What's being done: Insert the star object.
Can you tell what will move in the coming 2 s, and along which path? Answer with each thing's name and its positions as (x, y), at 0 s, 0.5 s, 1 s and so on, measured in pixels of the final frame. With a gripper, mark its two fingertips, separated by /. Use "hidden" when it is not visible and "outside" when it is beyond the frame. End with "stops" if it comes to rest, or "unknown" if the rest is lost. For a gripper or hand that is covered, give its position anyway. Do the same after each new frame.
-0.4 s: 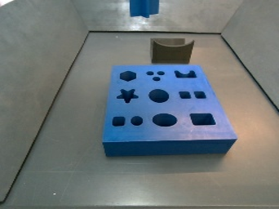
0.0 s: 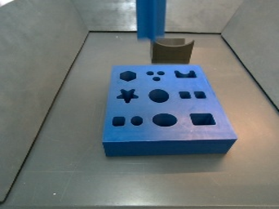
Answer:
blue star-shaped peg: (151, 17) (160, 42) (139, 69) (126, 73) (128, 76)
robot gripper: outside (143, 35)/(179, 36) (125, 64)/(154, 65) (112, 68)/(139, 72) (116, 71)/(142, 77)

